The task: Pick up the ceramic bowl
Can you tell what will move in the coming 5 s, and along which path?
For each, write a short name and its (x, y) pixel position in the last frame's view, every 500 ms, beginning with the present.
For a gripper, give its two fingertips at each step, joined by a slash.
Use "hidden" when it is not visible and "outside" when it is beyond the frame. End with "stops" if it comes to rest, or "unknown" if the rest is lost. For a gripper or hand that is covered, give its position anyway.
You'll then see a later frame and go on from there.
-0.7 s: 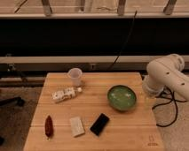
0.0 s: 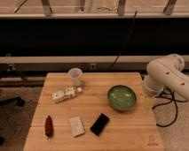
robot's right gripper: (146, 108)/(140, 87) (146, 108)/(140, 87) (146, 108)/(140, 87) (144, 108)/(136, 88) (142, 108)/(133, 88) (141, 108)/(131, 89) (140, 108)/(129, 89) (139, 107)/(128, 89) (139, 107)/(127, 90) (138, 107)/(126, 90) (138, 106)/(125, 90)

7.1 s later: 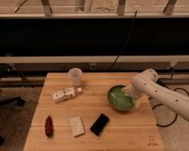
green ceramic bowl: (122, 98) (122, 98) (122, 98) (122, 98) (121, 98) (121, 98) (121, 97) (119, 95) (119, 93) (118, 91) (118, 90)
robot's right gripper: (135, 106)/(122, 91) (134, 106)/(122, 91) (134, 106)/(121, 91) (133, 105)/(121, 91) (134, 106)/(121, 92) (135, 109)/(122, 95) (131, 107)/(125, 101) (129, 104)/(128, 103) (128, 102)/(127, 101) (128, 99)/(127, 98) (128, 97)/(127, 96)

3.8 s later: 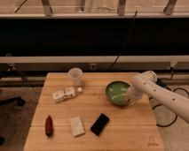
green ceramic bowl: (120, 93) (119, 92) (118, 90) (117, 89) (117, 89) (117, 88) (117, 87) (116, 87) stops
robot's right gripper: (128, 102)/(127, 101) (128, 100)/(127, 99) (128, 98)/(127, 97) (128, 96)/(127, 95) (127, 94)/(127, 94) (127, 93)/(126, 93) (127, 93)/(126, 92) (127, 92)/(126, 91) stops

